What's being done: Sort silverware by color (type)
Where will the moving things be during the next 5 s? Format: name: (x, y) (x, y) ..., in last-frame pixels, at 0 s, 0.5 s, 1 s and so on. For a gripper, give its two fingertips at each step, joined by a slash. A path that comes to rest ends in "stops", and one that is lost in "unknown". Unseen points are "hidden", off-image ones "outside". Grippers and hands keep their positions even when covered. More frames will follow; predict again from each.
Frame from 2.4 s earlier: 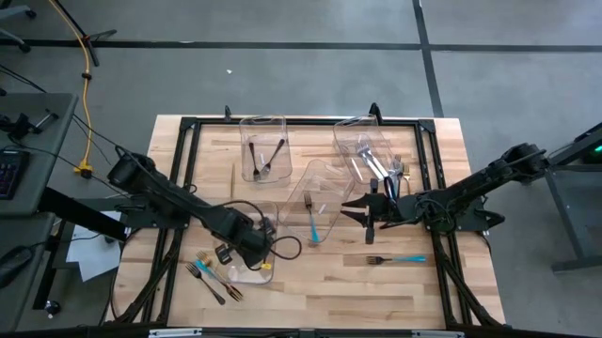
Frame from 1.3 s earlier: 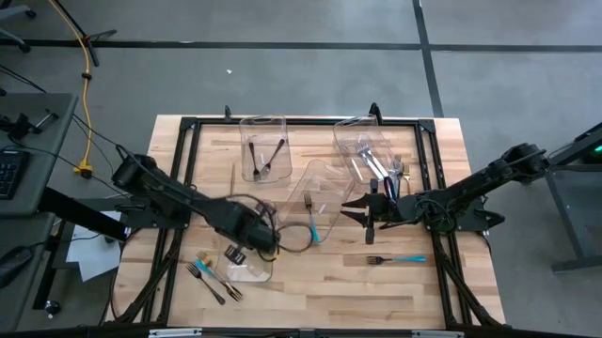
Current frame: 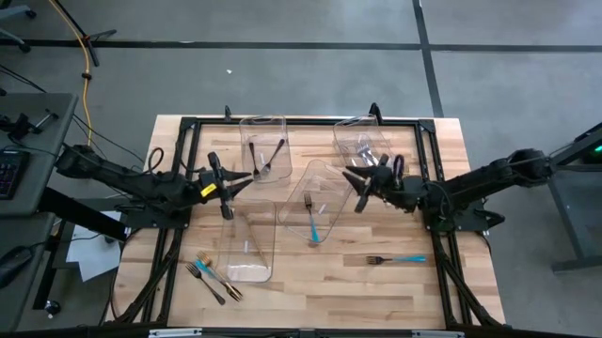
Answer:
robot's left gripper: (251, 174)/(253, 179) (251, 170)/(252, 174) (251, 170)/(253, 175) (251, 171)/(253, 175) (240, 158)/(243, 161) (230, 169)/(234, 170) (226, 181)/(229, 183) (230, 189)/(233, 190) (231, 189)/(234, 191) (232, 196)/(235, 198) (238, 200)/(241, 201)

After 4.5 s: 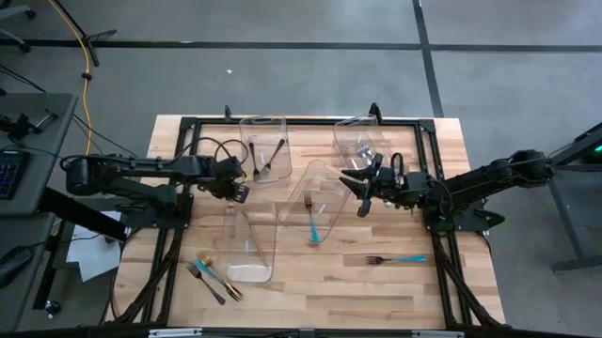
gold fork: (231, 189) (231, 189) (231, 188) (231, 187) (231, 187) (230, 185) (228, 179) (231, 159) (248, 156) (248, 167) (249, 167)
robot's left gripper: (232, 196)/(235, 198) (238, 200)/(241, 201) (227, 191)/(230, 192) (226, 190)/(229, 191) (228, 188)/(232, 189) (227, 190)/(230, 191) (226, 191)/(227, 191) (225, 152)/(225, 152) (252, 159)/(252, 160) (252, 170)/(252, 171) (253, 171)/(253, 171)

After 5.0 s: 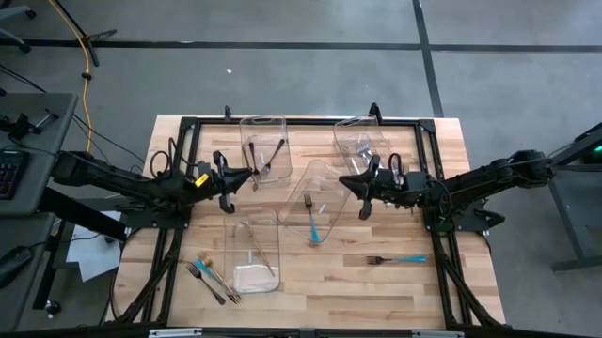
gold fork: (249, 167) (254, 177) (260, 186) hidden hidden hidden hidden (257, 260) stops
robot's left gripper: (253, 171)/(253, 171) (253, 171)/(253, 172) (261, 188)/(261, 188) (250, 256)/(250, 256) (253, 252)/(252, 253) (253, 255)/(252, 255) (257, 254)/(254, 257) (256, 243)/(254, 246) (270, 212)/(269, 215) (260, 195)/(260, 197) (261, 196)/(261, 197)
robot's right gripper: (339, 179)/(339, 178) (339, 177)/(339, 177) (339, 177)/(339, 177) (339, 177)/(339, 177) (339, 177)/(339, 177) (339, 177)/(339, 177) (339, 177)/(339, 177) (339, 177)/(339, 177) (339, 178)/(339, 178) (339, 178)/(339, 178) (361, 160)/(361, 160)

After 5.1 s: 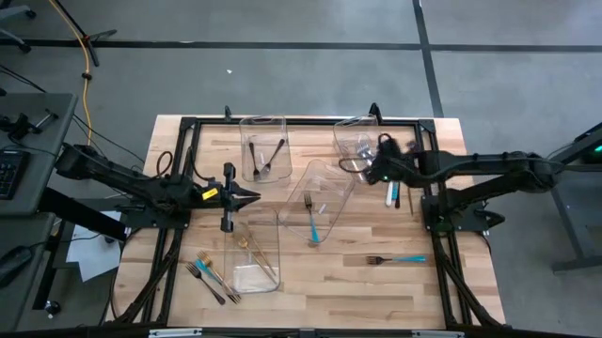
robot's right gripper: (378, 155)/(378, 155) (411, 160)/(411, 160) (398, 163)/(398, 163) (384, 161)/(384, 161) (410, 167)/(410, 167) (411, 171)/(411, 171) (408, 182)/(408, 182) (409, 180)/(409, 180) (408, 180)/(412, 179) (411, 181)/(418, 181) (412, 182)/(416, 182)

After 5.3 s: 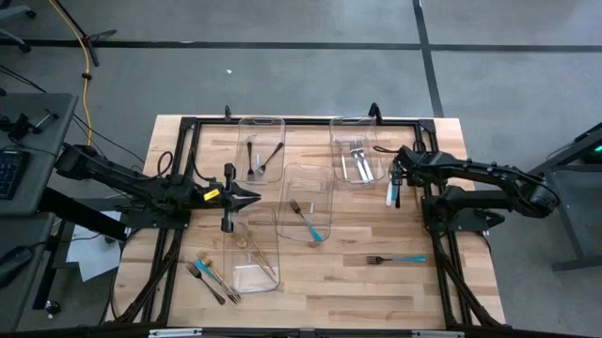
gold fork: (414, 183) (413, 176) (398, 155) (358, 155) (335, 170) (312, 185) (303, 194) (304, 197) (305, 195) (275, 184) (264, 184)
robot's left gripper: (261, 196)/(261, 198) (261, 196)/(261, 198) (261, 196)/(261, 198) (261, 196)/(261, 198) (262, 197)/(262, 199) (283, 187)/(284, 200) (307, 197)/(307, 212) (311, 197)/(312, 208) (309, 199)/(309, 200) (277, 184)/(277, 185) (264, 187)/(265, 188)
robot's right gripper: (414, 180)/(415, 180) (411, 172)/(412, 172) (399, 138)/(399, 138) (354, 158)/(354, 158) (330, 182)/(330, 182) (307, 191)/(307, 191) (304, 194)/(304, 194) (304, 198)/(304, 198) (304, 199)/(304, 195) (323, 191)/(326, 179) (345, 184)/(348, 172)

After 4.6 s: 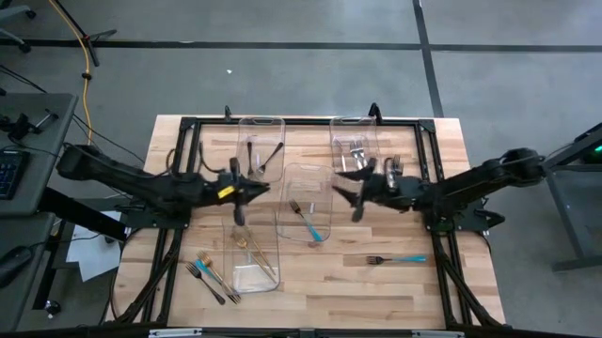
gold fork: (268, 182) (262, 185) (262, 187) (258, 218) (258, 246) (258, 257) stops
robot's left gripper: (270, 186)/(270, 187) (264, 187)/(265, 188) (264, 187)/(265, 188) (262, 219)/(262, 220) (256, 245)/(256, 246) (248, 240)/(248, 241) (248, 239)/(246, 240) (248, 238)/(246, 240) (258, 215)/(258, 217) (252, 189)/(252, 189) (253, 190)/(253, 190)
robot's right gripper: (332, 186)/(335, 174) (344, 185)/(347, 173) stops

